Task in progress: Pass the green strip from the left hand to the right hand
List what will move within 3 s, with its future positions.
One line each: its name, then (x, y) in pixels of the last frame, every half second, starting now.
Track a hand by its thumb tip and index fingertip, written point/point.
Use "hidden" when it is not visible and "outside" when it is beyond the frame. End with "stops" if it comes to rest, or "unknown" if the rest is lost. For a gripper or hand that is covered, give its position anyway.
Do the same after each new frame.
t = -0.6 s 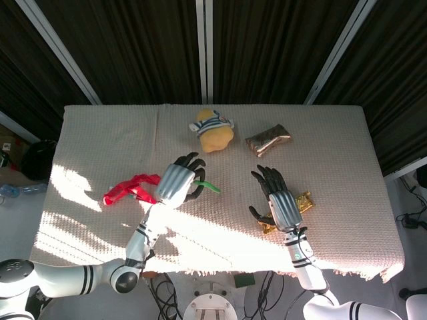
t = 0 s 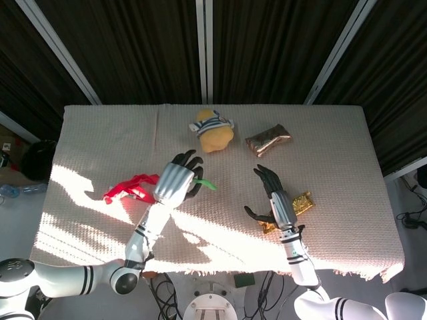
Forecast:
green strip: (198, 181) (197, 180) (199, 181) (201, 183) (203, 183) (207, 184) (212, 185)
right hand: (245, 207)/(254, 169) (221, 198)/(222, 174) (214, 194)/(214, 179) (213, 191)/(213, 183) (215, 190)/(216, 185) (219, 188)/(220, 184) (222, 187)/(223, 184)

